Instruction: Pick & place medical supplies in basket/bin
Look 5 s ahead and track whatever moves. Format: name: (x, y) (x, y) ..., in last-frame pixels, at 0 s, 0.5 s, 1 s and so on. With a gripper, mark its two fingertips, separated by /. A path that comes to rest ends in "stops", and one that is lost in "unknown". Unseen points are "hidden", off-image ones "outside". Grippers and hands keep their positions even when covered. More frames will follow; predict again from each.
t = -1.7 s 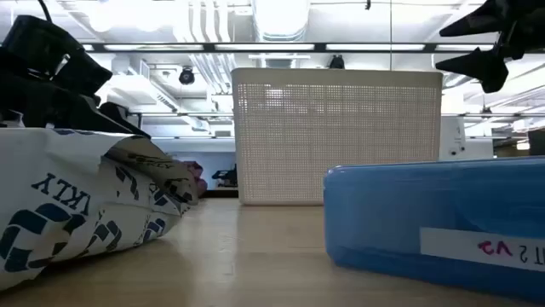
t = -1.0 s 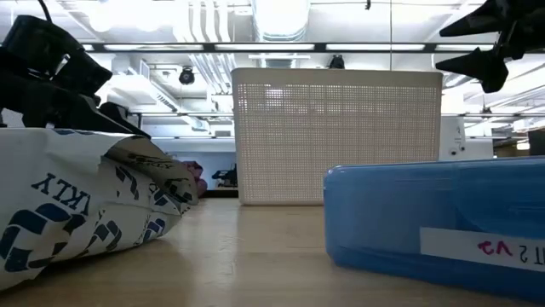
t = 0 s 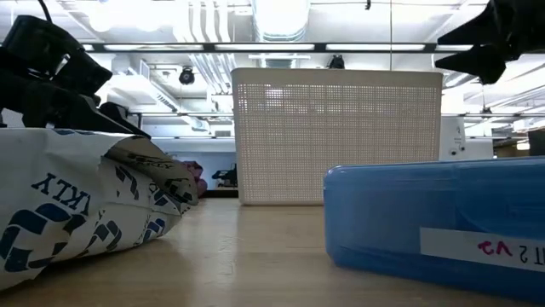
robot's left gripper: (145, 144)/(131, 143) (145, 144)/(131, 143) (145, 144)/(131, 143) (146, 143)/(130, 144) (145, 140)/(150, 110) stops
robot's right gripper: (437, 44)/(434, 63) (435, 12)/(431, 38) outside/(425, 12) outside/(406, 8) (410, 4)/(418, 40) (464, 94)/(495, 114) outside outside outside outside (521, 148)/outside

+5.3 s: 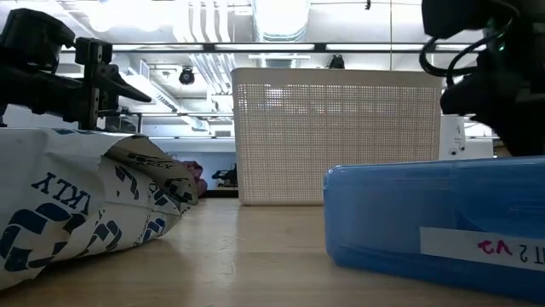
robot's left gripper: (144, 141)/(150, 110) (144, 141)/(150, 110) (144, 141)/(150, 110) (148, 128)/(153, 96) (157, 70)/(151, 35) (135, 71)/(131, 36) (21, 127)/outside (71, 148)/(2, 147) (87, 189)/(25, 198) (76, 190)/(30, 190) (77, 180)/(48, 175)
robot's right gripper: (534, 178)/outside outside (519, 164)/(522, 165) (349, 15)/(351, 17) (318, 56)/(335, 61) (336, 44)/(350, 53) (365, 31)/(369, 43) (365, 30)/(370, 41) (364, 31)/(371, 42) (367, 33)/(377, 45) (381, 41)/(390, 50)

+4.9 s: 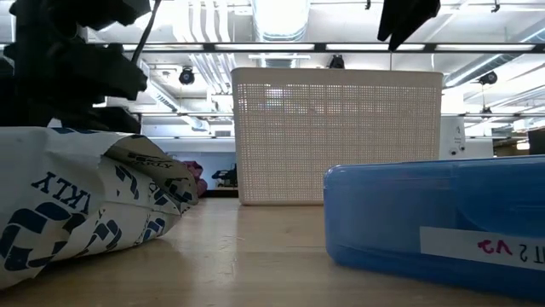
white gauze packet: hidden (108, 85) (263, 20) hidden hidden hidden hidden hidden hidden hidden hidden
robot's left gripper: (74, 188)/(43, 185) (131, 84)/(115, 76) (259, 16)/(264, 10) (272, 57)/(283, 49) (225, 17)/outside (164, 34)/(179, 11) (146, 37)/(158, 13) (128, 47)/(138, 27) (117, 46)/(120, 20) (116, 65)/(126, 42) (69, 85)/(86, 67)
robot's right gripper: (380, 41)/(390, 51) (385, 21)/(396, 31) (396, 18)/(408, 28) (426, 30)/(437, 39) (492, 120)/(526, 125) (458, 166)/(515, 180) (463, 211)/(523, 215) (484, 184)/(510, 188) outside (345, 31)/(362, 32) (326, 57)/(346, 59)

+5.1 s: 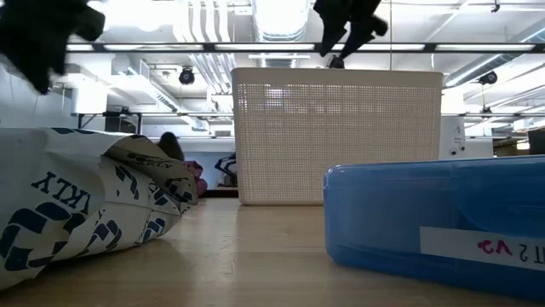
yellow bandage roll: hidden hidden hidden hidden hidden (17, 111) (169, 29) hidden hidden hidden hidden
robot's left gripper: (46, 91)/(63, 76) (10, 118)/outside outside outside outside outside (166, 18)/(167, 11) (246, 67)/(253, 59) (240, 45)/(248, 29) (188, 15)/outside (148, 35)/(153, 8)
robot's right gripper: (321, 56)/(340, 59) (314, 51)/(328, 58) (313, 50)/(327, 57) (312, 48)/(328, 57) (312, 48)/(328, 57) (313, 49)/(329, 58) (332, 16)/(346, 28) (350, 16)/(364, 27) (362, 27)/(377, 40) (418, 78)/(434, 90) (462, 143)/(489, 156)

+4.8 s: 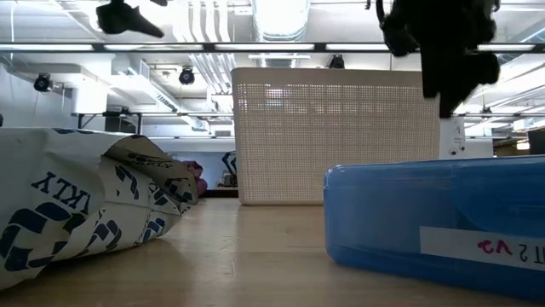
orange bandage roll: hidden hidden hidden (370, 38) (353, 57) hidden hidden hidden hidden hidden hidden
robot's left gripper: (161, 31)/(165, 5) (143, 35)/(147, 7) (143, 34)/(147, 7) (144, 34)/(147, 6) (149, 38)/(153, 11) (146, 28)/outside (82, 37)/outside (79, 49)/(55, 15) (91, 34)/(75, 3) (88, 40)/(71, 11) (93, 43)/(79, 16)
robot's right gripper: (426, 100)/(441, 119) (435, 161)/(478, 180) (429, 217)/(470, 222) (374, 84)/(387, 90) (337, 31)/(354, 39) (329, 28)/(354, 35) (342, 9)/(371, 30) (366, 72)/(424, 86) (340, 148)/(406, 160) (334, 182)/(401, 195) (349, 199)/(416, 207)

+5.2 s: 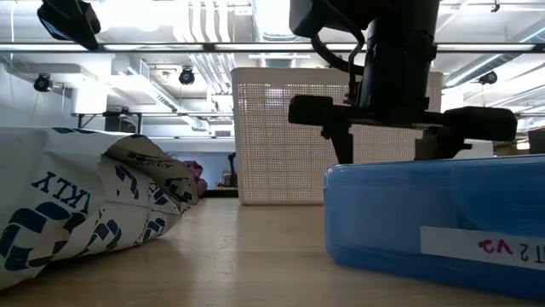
white VAKLY mailer bag: (78, 198) (78, 198) (78, 198) (78, 198) (78, 198) (78, 198) (83, 202) (82, 193) (80, 180) (77, 175) (73, 172)
robot's left gripper: (93, 43)/(79, 17) (101, 47)/(90, 24) (111, 48)/(103, 29) (106, 48)/(99, 26) outside outside outside outside (29, 179)/(52, 152) (77, 139)/(96, 104) (76, 136)/(96, 88)
robot's right gripper: (350, 201)/(406, 209) (319, 82)/(340, 92) outside/(356, 9) outside outside/(390, 3) outside/(248, 29) (121, 115)/(175, 168) (110, 139)/(160, 195) (114, 193)/(167, 239) (117, 190)/(166, 234) (119, 190)/(168, 234)

